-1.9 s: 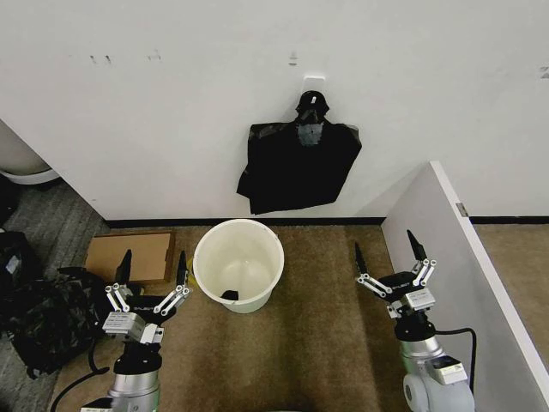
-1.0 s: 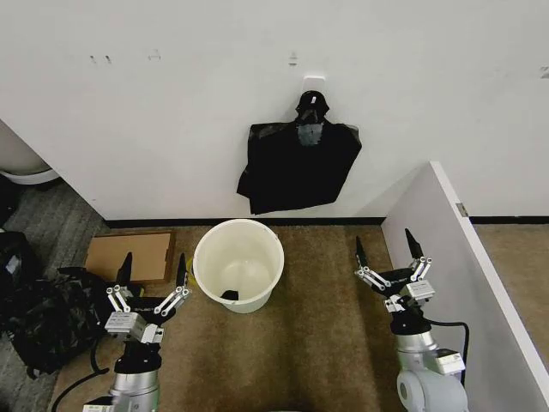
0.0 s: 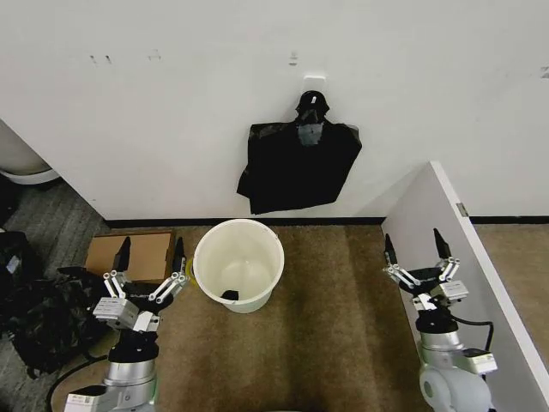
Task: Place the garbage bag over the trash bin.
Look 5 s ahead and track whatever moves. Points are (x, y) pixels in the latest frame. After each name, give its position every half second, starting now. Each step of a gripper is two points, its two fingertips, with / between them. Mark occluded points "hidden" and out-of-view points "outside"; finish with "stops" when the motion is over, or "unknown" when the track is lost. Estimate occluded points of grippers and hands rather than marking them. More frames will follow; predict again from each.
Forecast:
robot's left gripper: (134, 239)/(182, 241) (129, 242)/(177, 244) (127, 244)/(174, 244) (123, 244)/(170, 244) (119, 245)/(166, 245) (114, 245)/(164, 245) (110, 244)/(161, 242) (95, 247)/(149, 243) (79, 246)/(136, 242) (83, 245)/(138, 241) (85, 246)/(139, 242)
robot's right gripper: (431, 232)/(390, 239) (427, 235)/(382, 242) (428, 235)/(384, 243) (433, 228)/(389, 236) (427, 227)/(386, 234) (420, 223)/(380, 230) (400, 206)/(370, 209) (332, 173)/(315, 162) (323, 153)/(307, 140) (322, 141)/(312, 132) (319, 139)/(317, 137)

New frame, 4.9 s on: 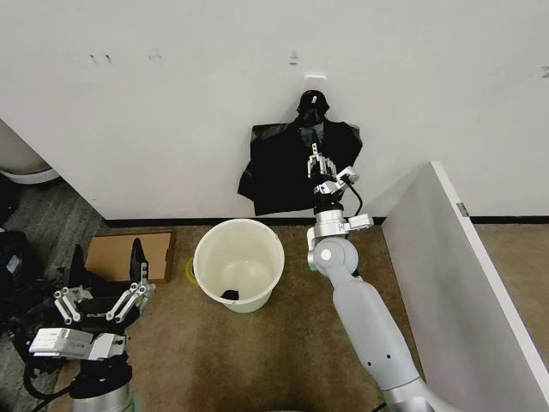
black garbage bag: (300, 161) (303, 161) (304, 164) (306, 169) (311, 177) (314, 185) (309, 179) (306, 175) stops
robot's left gripper: (85, 246)/(140, 242) (87, 245)/(141, 241) (87, 244)/(141, 240) (93, 242)/(144, 237) (92, 240)/(143, 236) (92, 239)/(142, 235) (94, 237)/(143, 233) (90, 235)/(141, 232) (92, 235)/(143, 232) (84, 237)/(137, 234) (85, 239)/(138, 234)
robot's right gripper: (320, 140)/(315, 137) (322, 146)/(322, 146) (319, 189)/(319, 189) (326, 227)/(325, 227) (328, 257)/(328, 257) (328, 277)/(327, 277) (329, 269)/(329, 269) (319, 239)/(314, 243) (335, 242)/(315, 261) (334, 193)/(304, 212) (335, 190)/(321, 199)

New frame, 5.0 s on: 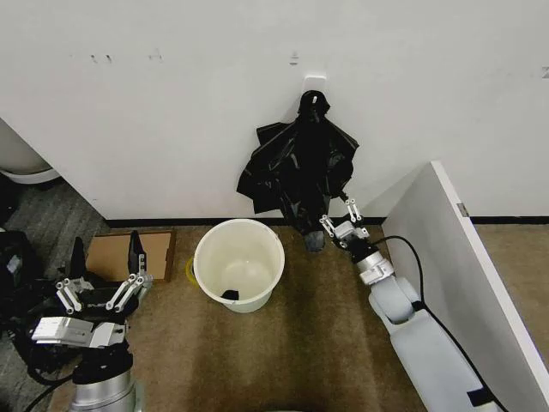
black garbage bag: (305, 173) (304, 174) (304, 175) (304, 176) (307, 175) (309, 175) (310, 176) (307, 179) (301, 188) (292, 197) (277, 202)
robot's left gripper: (85, 239)/(138, 234) (91, 237)/(144, 234) (155, 213)/(199, 228) (203, 166)/(234, 192) (267, 169)/(288, 200) (284, 189)/(294, 216) (281, 197)/(285, 204) (262, 208)/(262, 208) (240, 223)/(240, 223) (219, 233)/(219, 233) (203, 247)/(203, 247)
robot's right gripper: (335, 190)/(321, 199) (342, 185)/(342, 185) (331, 183)/(331, 183) (322, 183)/(322, 183) (330, 179)/(330, 179) (333, 178)/(333, 178) (336, 177)/(335, 177) (340, 180)/(340, 180) (342, 215)/(341, 215) (343, 230)/(343, 230) (349, 244)/(348, 245)

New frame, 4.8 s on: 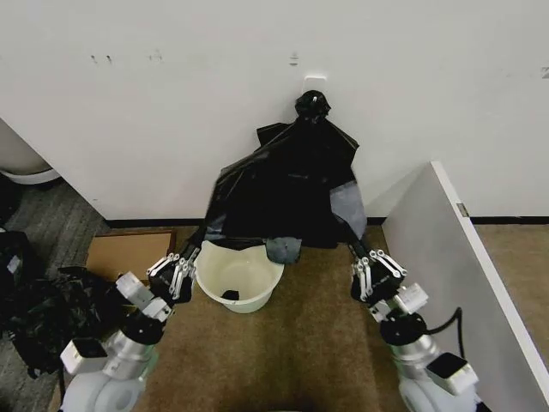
black garbage bag: (287, 197) (262, 211) (236, 225) (218, 234) (229, 221) (239, 227) (241, 251) (243, 252) (243, 251) (232, 263) (224, 278)
robot's left gripper: (203, 233)/(203, 234) (190, 228)/(190, 228) (151, 207)/(152, 207) (153, 192)/(154, 193) (182, 205)/(183, 205) (216, 232)/(216, 232) (222, 260)/(222, 260) (216, 270)/(216, 270) (207, 266)/(207, 266) (182, 293)/(182, 293) (164, 301)/(164, 301)
robot's right gripper: (349, 230)/(349, 230) (344, 230)/(344, 230) (306, 241)/(306, 241) (279, 220)/(279, 220) (282, 215)/(282, 215) (287, 225)/(287, 225) (275, 262)/(275, 262) (275, 261)/(275, 261) (283, 270)/(283, 270) (285, 291)/(285, 291) (276, 291)/(276, 291)

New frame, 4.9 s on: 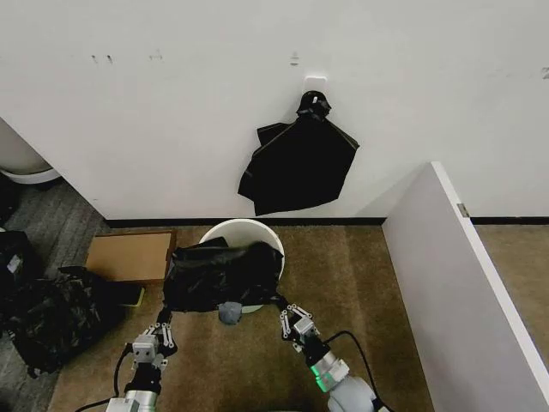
black garbage bag: (222, 278) (230, 277) (238, 275) (238, 275) (238, 270) (238, 271) (238, 275) stops
robot's left gripper: (167, 303)/(167, 303) (176, 295)/(176, 295) (185, 291)/(185, 291) (186, 292)/(187, 292) (181, 281)/(200, 281) (176, 271)/(209, 280) (163, 219)/(192, 230) (149, 200)/(164, 224) (200, 191)/(206, 216) (233, 197)/(236, 222) (245, 217)/(247, 235)
robot's right gripper: (275, 294)/(275, 294) (288, 283)/(288, 283) (299, 284)/(299, 284) (298, 280)/(288, 286) (319, 275)/(292, 292) (327, 266)/(297, 285) (333, 260)/(300, 277) (330, 251)/(296, 269) (336, 253)/(300, 270) (340, 252)/(304, 268) (340, 254)/(305, 269)

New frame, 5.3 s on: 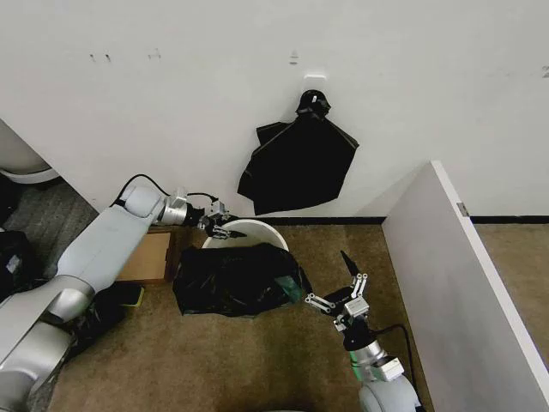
black garbage bag: (238, 281) (238, 278) (253, 269) (276, 293) (277, 299) (270, 288) (273, 279) stops
white plastic trash bin: (244, 267) (243, 260) (253, 254) (269, 278) (262, 288) (255, 282) (257, 278) stops
robot's left gripper: (244, 225)/(245, 234) (235, 225)/(236, 226) (228, 224)/(229, 225) (242, 254)/(243, 254) (218, 286)/(220, 285) (218, 288)/(220, 288) (219, 289)/(228, 283) (197, 285)/(223, 272) (220, 265)/(250, 256) (232, 264)/(257, 257) (243, 271)/(252, 269)
robot's right gripper: (339, 255)/(304, 270) (340, 256)/(304, 271) (333, 256)/(298, 272) (335, 253)/(300, 269) (334, 253)/(298, 269) (334, 255)/(299, 271) (333, 256)/(298, 273) (331, 255)/(295, 272) (345, 248)/(309, 262) (354, 243)/(317, 258) (345, 248)/(312, 267)

